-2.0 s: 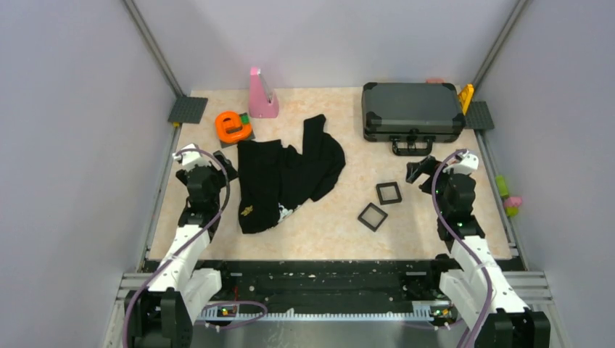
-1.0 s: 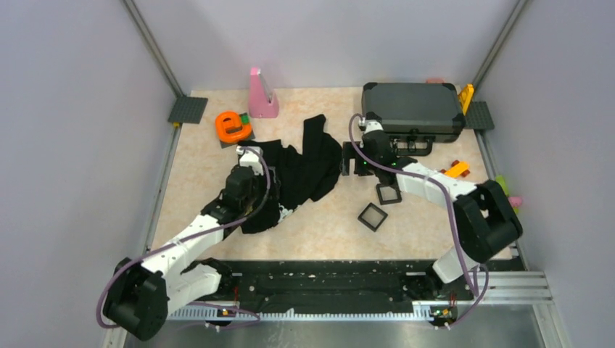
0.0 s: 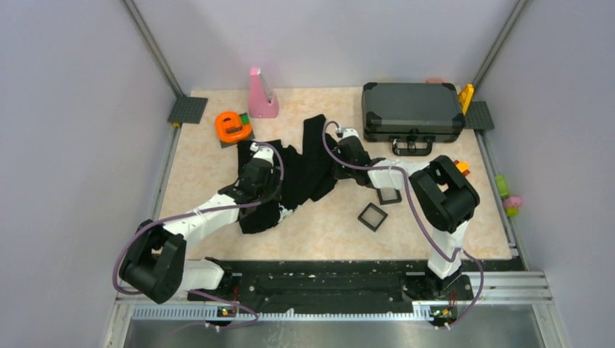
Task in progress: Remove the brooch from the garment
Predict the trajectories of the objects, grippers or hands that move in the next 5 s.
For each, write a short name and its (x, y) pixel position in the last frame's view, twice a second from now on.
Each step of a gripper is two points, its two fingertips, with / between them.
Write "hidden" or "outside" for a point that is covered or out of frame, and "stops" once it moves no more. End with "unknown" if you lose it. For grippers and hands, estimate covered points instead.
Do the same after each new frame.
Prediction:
black floral T-shirt: (286, 174) (286, 174) (287, 175) (294, 177) (312, 170) (307, 181) (321, 174) stops
gold leaf brooch: hidden hidden hidden (254, 209) (290, 192) (274, 201) (274, 191) (278, 190) (278, 195) (278, 195) (267, 201)
robot's left gripper: (260, 187)/(279, 189) (268, 187)/(283, 190) (269, 190)/(279, 192) (264, 180)/(264, 180) (238, 163)/(238, 163) (221, 166)/(221, 166) (197, 164)/(197, 164) (236, 182)/(236, 182) (235, 191)/(235, 191) (234, 193)/(234, 193) (231, 186)/(231, 186)
robot's right gripper: (333, 171)/(334, 171) (334, 172)/(334, 172) (337, 172)/(337, 172) (346, 165)/(347, 165) (371, 126)/(372, 126) (384, 128)/(384, 128) (401, 126)/(402, 126) (342, 152)/(366, 146) (297, 178)/(314, 172) (281, 186)/(295, 180) (290, 178)/(291, 177)

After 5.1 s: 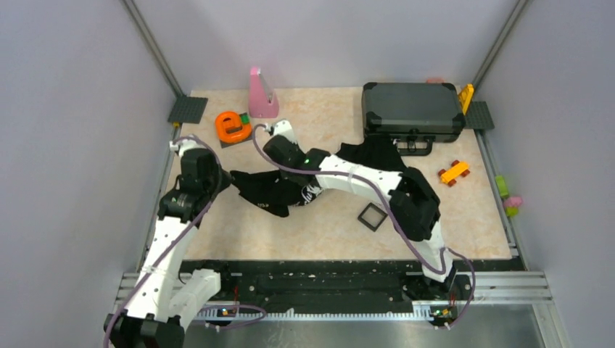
black floral T-shirt: (321, 175) (289, 127) (303, 134) (326, 171) (308, 219) stops
gold leaf brooch: (263, 204) (270, 116) (286, 125) (299, 149) (293, 185) (287, 185) (289, 185) (292, 185) (293, 185) (291, 184) (287, 184)
robot's left gripper: (227, 174)/(227, 174) (199, 106)/(199, 106) (229, 113)/(229, 113) (226, 118)/(226, 118) (249, 172)/(249, 172) (241, 162)/(259, 156) (273, 178)/(288, 177) (284, 190)/(299, 189) (283, 186)/(302, 185) (287, 184)/(298, 184) (279, 173)/(291, 174)
robot's right gripper: (289, 164)/(289, 164) (313, 49)/(314, 48) (382, 41)/(383, 41) (339, 75)/(340, 75) (326, 152)/(326, 152) (315, 159)/(328, 155) (311, 179)/(319, 176) (327, 183)/(331, 181) (327, 181)/(331, 180) (327, 181)/(331, 180) (320, 176)/(326, 173)

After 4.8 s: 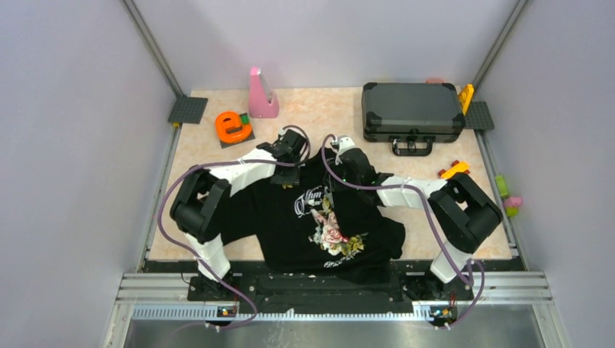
black floral T-shirt: (307, 217) (314, 213) (317, 217) stops
gold leaf brooch: (287, 184) hidden (286, 180) (286, 180) (286, 180) (286, 180) (286, 180) hidden (280, 171) (284, 163) (274, 184)
robot's left gripper: (281, 183)/(292, 183) (282, 159)/(293, 161) (294, 154)/(299, 153) (294, 160)/(301, 159) (278, 179)/(284, 179) (281, 179)/(288, 178) (284, 176)/(287, 176) (284, 178)/(284, 178) (279, 163)/(279, 163) (284, 161)/(284, 161) (293, 153)/(295, 154)
robot's right gripper: (324, 180)/(329, 178) (312, 169)/(318, 165) (310, 171)/(315, 160) (311, 173)/(316, 161) (320, 183)/(328, 175) (320, 184)/(329, 177) (320, 185)/(328, 178) (320, 185)/(328, 178) (310, 182)/(317, 174) (301, 171)/(308, 160) (311, 174)/(317, 160)

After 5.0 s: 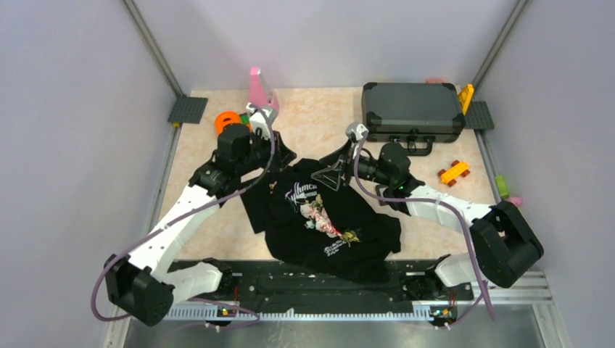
robot's left gripper: (291, 154)/(295, 155) (264, 191)/(269, 191) (269, 189)/(273, 188) (272, 184)/(275, 184) (269, 185)/(272, 184) (270, 186)/(273, 186) (271, 188)/(276, 187) (276, 185)/(276, 185) (274, 182)/(274, 182) (265, 166)/(265, 166) (271, 188)/(277, 187)
robot's right gripper: (312, 174)/(318, 161) (314, 182)/(322, 172) (314, 184)/(322, 174) (314, 184)/(322, 174) (314, 184)/(322, 175) (314, 184)/(322, 175) (314, 185)/(322, 175) (314, 185)/(321, 176) (314, 186)/(321, 177) (297, 180)/(306, 168) (302, 190)/(312, 178)

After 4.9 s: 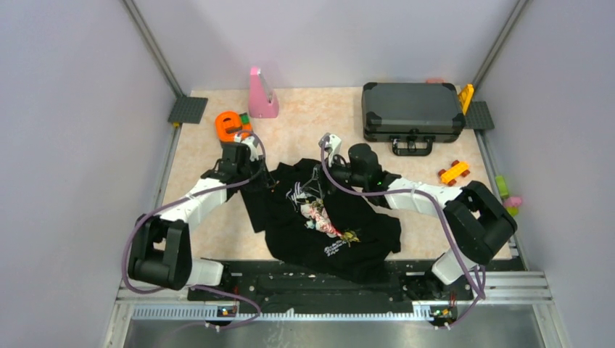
black floral T-shirt: (320, 219) (320, 219) (320, 219) (321, 219) (325, 220) (327, 221) (327, 221) (329, 226) stops
gold leaf brooch: (275, 185) (276, 184) (276, 178) (280, 167) (288, 155) (292, 154) (294, 154) (298, 166) (303, 173) (302, 174) (299, 170)
robot's left gripper: (269, 185)/(275, 183) (275, 189)/(279, 188) (281, 186)/(281, 186) (279, 172)/(279, 172) (288, 160)/(288, 160) (290, 159)/(290, 159) (292, 159)/(292, 159) (290, 169)/(292, 173) (298, 174)/(299, 179) (301, 178)/(301, 178) (294, 172)/(294, 172)
robot's right gripper: (301, 188)/(310, 176) (302, 188)/(311, 176) (303, 188)/(311, 177) (300, 173)/(308, 161) (302, 160)/(305, 146) (298, 158)/(299, 146) (297, 156)/(297, 156) (304, 168)/(304, 168) (306, 178)/(306, 177) (305, 183)/(304, 177) (304, 190)/(305, 183)

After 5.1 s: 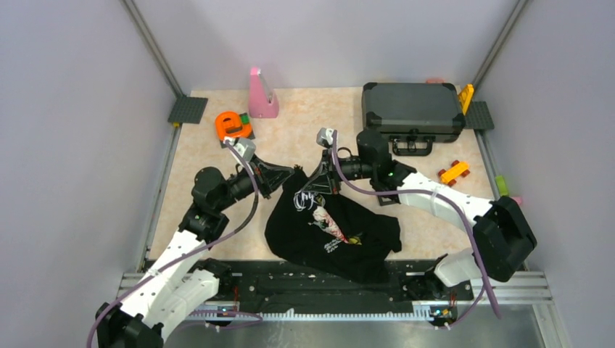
gold leaf brooch: (298, 168) (296, 166) (307, 165) (311, 165) (299, 148) hidden (289, 201) (291, 201) (289, 198) (286, 196) (307, 177)
robot's left gripper: (293, 169)/(293, 169) (291, 168)/(291, 168) (302, 167)/(302, 167) (306, 166)/(306, 166) (295, 149)/(295, 149) (280, 180)/(280, 180) (297, 195)/(297, 195) (298, 195)/(298, 195) (297, 193)/(297, 193) (292, 189)/(301, 194) (291, 166)/(304, 179)
robot's right gripper: (302, 188)/(302, 187) (302, 197)/(303, 190) (321, 180)/(338, 164) (324, 174)/(340, 164) (316, 171)/(330, 155) (304, 196)/(310, 170) (297, 209)/(304, 180) (290, 205)/(292, 192) (293, 211)/(295, 196) (296, 200)/(296, 199) (306, 185)/(306, 185)

